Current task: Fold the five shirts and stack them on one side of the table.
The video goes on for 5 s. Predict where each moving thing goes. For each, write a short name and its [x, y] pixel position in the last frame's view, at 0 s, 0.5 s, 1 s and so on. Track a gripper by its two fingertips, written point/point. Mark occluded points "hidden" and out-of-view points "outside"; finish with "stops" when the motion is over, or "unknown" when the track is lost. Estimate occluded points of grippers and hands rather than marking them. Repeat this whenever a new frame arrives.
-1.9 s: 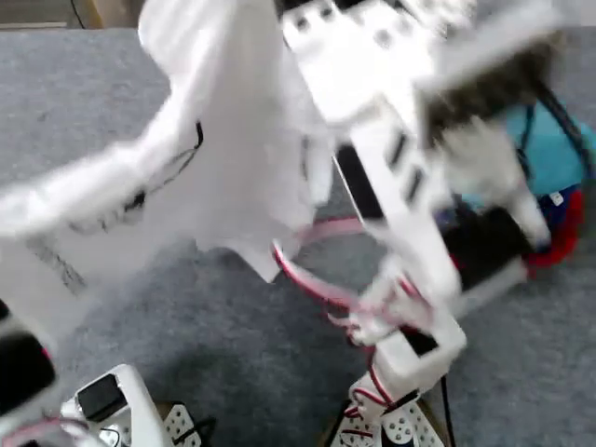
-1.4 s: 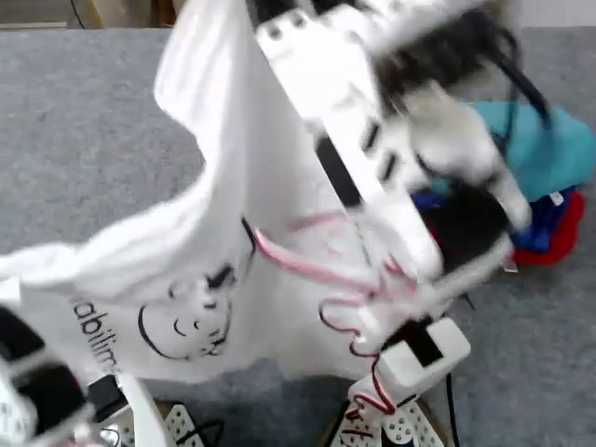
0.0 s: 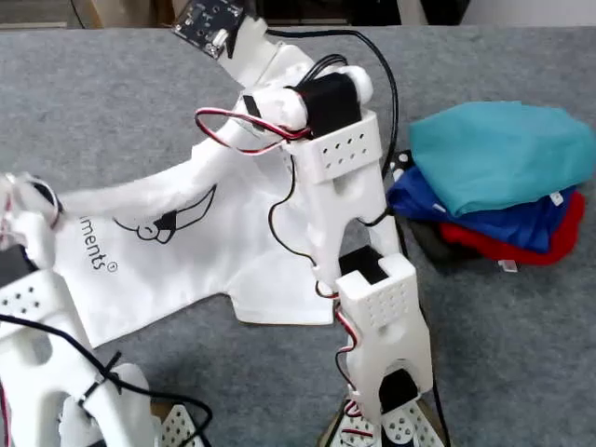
white printed T-shirt: [200, 228] [196, 237] [196, 242] [197, 246] [197, 248] [197, 248] [197, 249] [197, 250] [197, 251] [196, 250] [191, 247]
left gripper: [39, 205]/[45, 200] [71, 268]/[76, 264] [82, 298]/[88, 293] [89, 319]/[95, 315] [86, 333]/[104, 319] [78, 315]/[100, 302] [71, 296]/[96, 285] [65, 281]/[93, 272] [61, 277]/[86, 266] [50, 261]/[68, 244] [41, 256]/[58, 242]
right gripper: [244, 126]/[238, 129] [253, 163]/[248, 167] [268, 225]/[263, 229] [287, 277]/[281, 281] [296, 294]/[286, 301] [280, 297]/[269, 305] [264, 300]/[252, 310] [256, 312]/[242, 322] [296, 233]/[283, 242] [290, 175]/[277, 179] [286, 156]/[274, 162]

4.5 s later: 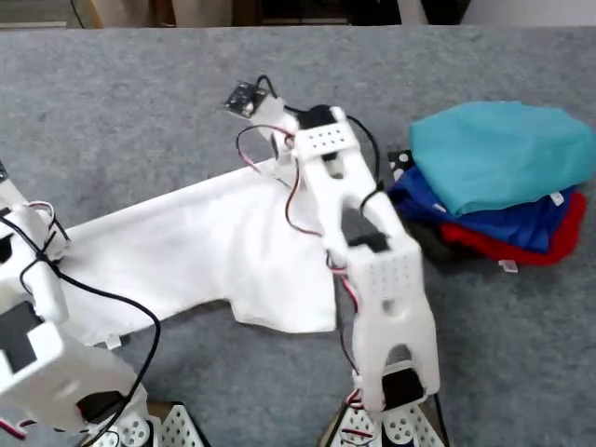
white printed T-shirt: [196, 250] [191, 247] [189, 246] [189, 246] [189, 246] [189, 246] [189, 246] [188, 246] [187, 245] [186, 245] [180, 242]
left gripper: [50, 261]/[68, 244] [41, 256]/[58, 242] [37, 276]/[50, 267] stops
right gripper: [290, 175]/[277, 179] [286, 156]/[274, 162] [272, 175]/[258, 183] [274, 282]/[259, 289] [255, 310]/[240, 315] [260, 312]/[248, 316] [264, 313]/[255, 318] [266, 307]/[258, 311] [264, 295]/[257, 299] [263, 284]/[257, 286] [232, 229]/[227, 232]

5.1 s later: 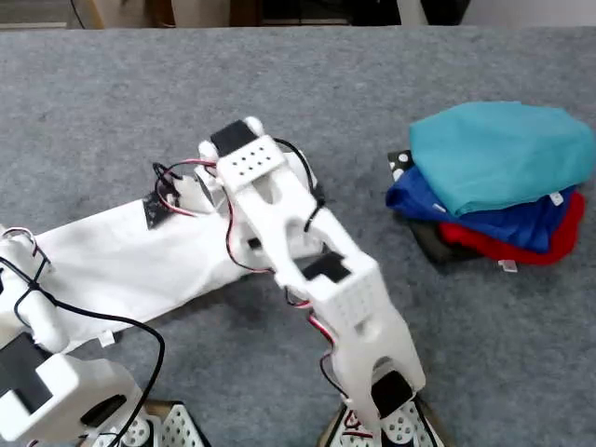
white printed T-shirt: [179, 241] [177, 240] [177, 240] [177, 240] [177, 240] [177, 240] [179, 240] [199, 232] [217, 226] [232, 223] [246, 220]
left gripper: [37, 277]/[50, 269] [37, 277]/[50, 269] [37, 277]/[50, 269] [34, 277]/[47, 266] [27, 275]/[42, 262] [26, 292]/[51, 274] [51, 297]/[62, 290] [111, 254]/[117, 251] [160, 211]/[174, 207] [199, 176]/[225, 169] [237, 140]/[276, 130]
right gripper: [224, 216]/[219, 219] [215, 203]/[210, 206] [220, 218]/[209, 224] [220, 219]/[205, 226] [215, 211]/[199, 218] [221, 188]/[206, 194] [224, 180]/[210, 187] [297, 145]/[283, 152] [347, 129]/[333, 135] [370, 130]/[356, 136] [393, 130]/[379, 136]

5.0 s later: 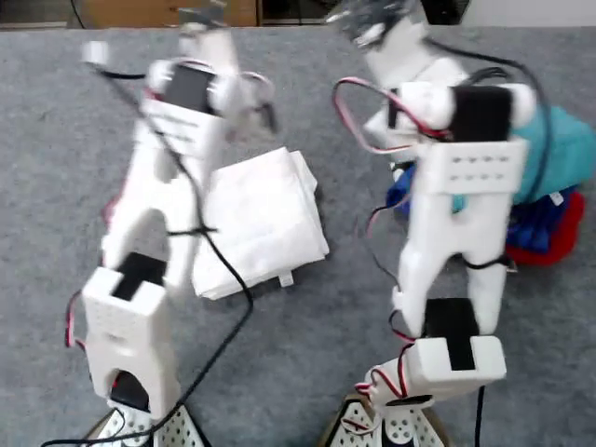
white printed T-shirt: [246, 220] [246, 220] [246, 220] [246, 220] [246, 218] [246, 217] [369, 174] [459, 150] [468, 160] [478, 169] [481, 173]
left gripper: [237, 140]/[276, 130] [182, 183]/[200, 180] [147, 192]/[158, 190] [92, 168]/[103, 165] [69, 207]/[84, 199] [47, 247]/[64, 234] [49, 250]/[65, 238] [59, 255]/[73, 245] [90, 267]/[103, 260] [121, 279]/[132, 275] [135, 286]/[146, 283]
right gripper: [393, 130]/[379, 136] [334, 184]/[319, 187] [317, 198]/[300, 200] [331, 206]/[310, 206] [317, 209]/[293, 214] [304, 212]/[277, 221] [396, 161]/[380, 164] [478, 143]/[468, 143] [459, 188]/[444, 188] [440, 233]/[421, 233] [420, 267]/[401, 267]

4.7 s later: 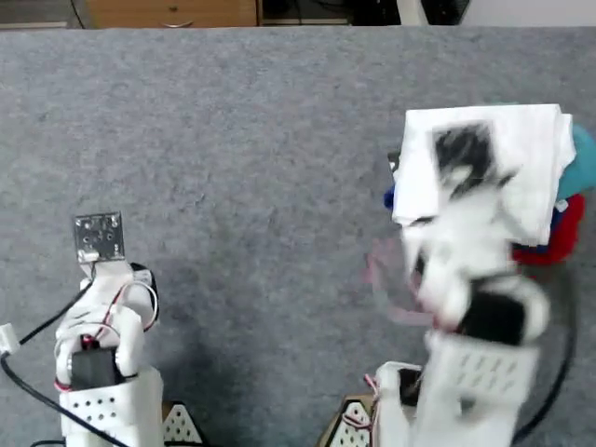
right gripper: [432, 251]/[412, 251] [412, 278]/[394, 277] [391, 304]/[377, 303] stops

